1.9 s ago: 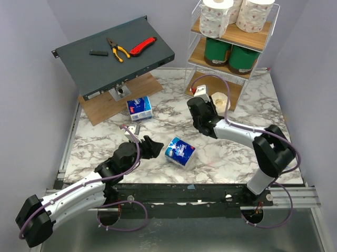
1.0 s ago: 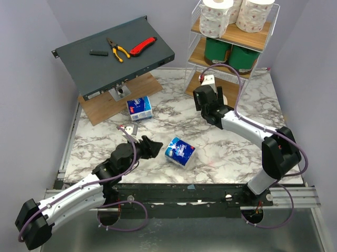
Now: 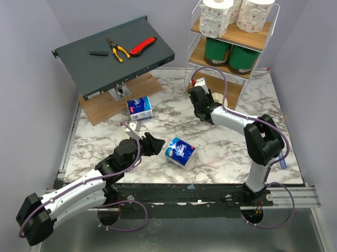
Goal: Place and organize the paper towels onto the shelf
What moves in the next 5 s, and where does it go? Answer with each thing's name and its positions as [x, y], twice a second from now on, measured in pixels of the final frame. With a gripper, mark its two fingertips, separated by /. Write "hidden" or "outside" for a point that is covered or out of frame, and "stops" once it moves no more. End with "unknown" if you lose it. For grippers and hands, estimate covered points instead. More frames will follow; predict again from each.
cream roll with brown base: [218, 104] [209, 109] [193, 115] [176, 120] [173, 121] stops
wire shelf with wooden tiers: [227, 55] [227, 55] [227, 55] [227, 55] [227, 55] [227, 55] [227, 55] [227, 55] [227, 55] [228, 56] [234, 62]
white patterned paper towel roll: [215, 16] [215, 16] [215, 16] [215, 16] [215, 16] [215, 16] [215, 16] [215, 16] [215, 16] [216, 17] [221, 22]
white patterned paper towel roll: [231, 5] [231, 5] [231, 5] [231, 5] [231, 5] [231, 5] [231, 5] [231, 5] [231, 5] [232, 6] [238, 10]
white patterned paper towel roll: [255, 12] [255, 12] [255, 12] [255, 12] [255, 12] [255, 12] [255, 12] [255, 12] [255, 12] [256, 12] [263, 18]
green wrapped roll: [217, 49] [217, 49] [217, 49] [217, 49] [217, 49] [217, 49] [217, 49] [217, 49] [217, 49] [218, 50] [223, 56]
green wrapped roll: [243, 57] [243, 57] [243, 57] [243, 57] [243, 57] [243, 57] [243, 57] [243, 57] [243, 57] [244, 58] [248, 65]
robot's left gripper: [155, 140]/[164, 141] [156, 140]/[164, 140] [147, 141]/[156, 140] [143, 143]/[151, 142] [142, 143]/[151, 142] [145, 145]/[154, 143] stops
robot's right gripper: [206, 104]/[212, 103] [198, 110]/[203, 108] [174, 110]/[179, 107] [163, 120]/[170, 115] [183, 112]/[198, 107] [254, 94]/[266, 101] [242, 98]/[251, 103] [240, 95]/[248, 99] [243, 93]/[246, 94] [244, 93]/[244, 93] [247, 102]/[247, 102]

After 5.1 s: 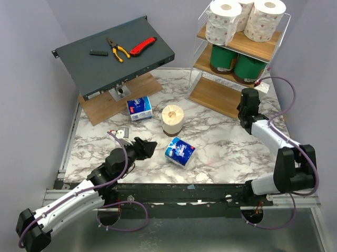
wire shelf with wooden tiers: [235, 64] [240, 72] [245, 79] [246, 83] [245, 83] [245, 83] [243, 84] [237, 84] [233, 84] stops
white patterned paper towel roll: [223, 23] [228, 32] [232, 41] [232, 45] [231, 46] [231, 46] [228, 48] [222, 52] [218, 55] stops
white patterned paper towel roll: [240, 12] [245, 20] [250, 28] [251, 31] [250, 32] [250, 32] [245, 33] [235, 34] [227, 36] [224, 37] [224, 37]
white patterned paper towel roll: [265, 20] [271, 29] [277, 39] [278, 44] [277, 45] [277, 45] [274, 44] [265, 42] [258, 42] stops
green wrapped roll: [224, 57] [227, 66] [231, 76] [230, 80] [230, 81] [230, 81] [227, 82] [222, 84] [218, 86] stops
green wrapped roll: [250, 67] [254, 77] [258, 88] [258, 93] [257, 94] [257, 94] [255, 93] [252, 92] [249, 91] stops
robot's left gripper: [147, 143]/[156, 142] [150, 141]/[159, 141] [166, 112]/[179, 116] [181, 74]/[195, 84] [195, 64]/[207, 74] [197, 73]/[200, 75] [197, 76]/[198, 76] [191, 84]/[191, 84] [187, 92]/[187, 92] stops
robot's right gripper: [247, 103]/[248, 103] [251, 116]/[251, 117] [253, 126]/[253, 126] [248, 127]/[252, 130] [246, 127]/[251, 131] [246, 127]/[251, 131] [246, 125]/[254, 131] [245, 115]/[260, 126] [235, 111]/[251, 115] [235, 86]/[250, 86] [253, 56]/[263, 61]

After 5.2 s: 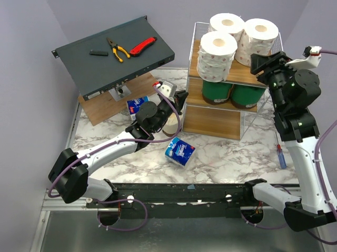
robot's left gripper: [188, 92]/[188, 92] [188, 92]/[188, 92] [188, 92]/[188, 92] [186, 93]/[190, 95] [187, 92]/[191, 94] [184, 86]/[194, 91] [185, 80]/[196, 85] [187, 81]/[197, 86] stops
robot's right gripper: [254, 54]/[263, 59] [250, 50]/[260, 55] [252, 48]/[263, 54] [246, 51]/[263, 56] [231, 63]/[248, 63] [228, 71]/[247, 69] [230, 80]/[249, 78] [219, 70]/[238, 69] [228, 66]/[249, 67] [245, 63]/[268, 68] [247, 42]/[269, 39]

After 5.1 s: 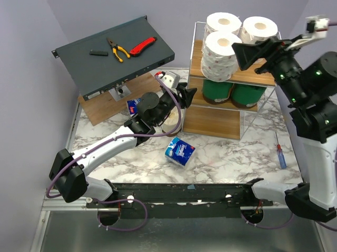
white patterned paper towel roll: [222, 56] [224, 56] [226, 56] [231, 55] [237, 54] stops
robot's right gripper: [235, 43]/[256, 41] [217, 61]/[237, 57] [218, 64]/[239, 62] [238, 62]/[262, 66] [252, 61]/[277, 69] [267, 47]/[293, 52] [224, 13]/[246, 18] [215, 14]/[237, 18] [203, 17]/[224, 21] [201, 18]/[222, 20] [244, 24]/[264, 27]

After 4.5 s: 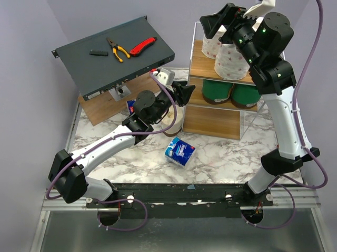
robot's left gripper: [188, 82]/[195, 85] [185, 84]/[193, 88] [172, 95]/[180, 100] [185, 113]/[192, 119] [181, 92]/[189, 96] [188, 82]/[195, 85] [194, 85]/[194, 85] stops
robot's right gripper: [201, 18]/[221, 20] [238, 20]/[259, 24] [246, 93]/[263, 87] [243, 115]/[254, 116] [231, 114]/[237, 115] [224, 108]/[227, 108] [217, 102]/[219, 102] [220, 96]/[223, 96] [221, 92]/[224, 93] [221, 100]/[226, 100] [243, 104]/[246, 105]

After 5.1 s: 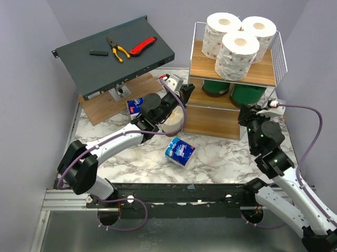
green wrapped roll: [216, 80] [216, 80] [216, 80] [216, 80] [216, 80] [215, 79] [215, 79] [215, 78] [216, 75] [217, 71] [218, 71]
green wrapped roll: [248, 91] [246, 85] [246, 85] [246, 85] [244, 82] [242, 80] [242, 80] [242, 79] [242, 78] stops
robot's right gripper: [243, 103]/[245, 104] [238, 98]/[240, 98] [238, 96]/[251, 101] [233, 96]/[251, 103] [227, 89]/[245, 95] [218, 89]/[235, 91] [228, 92]/[246, 97] [214, 89]/[232, 94] [211, 82]/[228, 89] [218, 79]/[235, 88] [216, 88]/[234, 93]

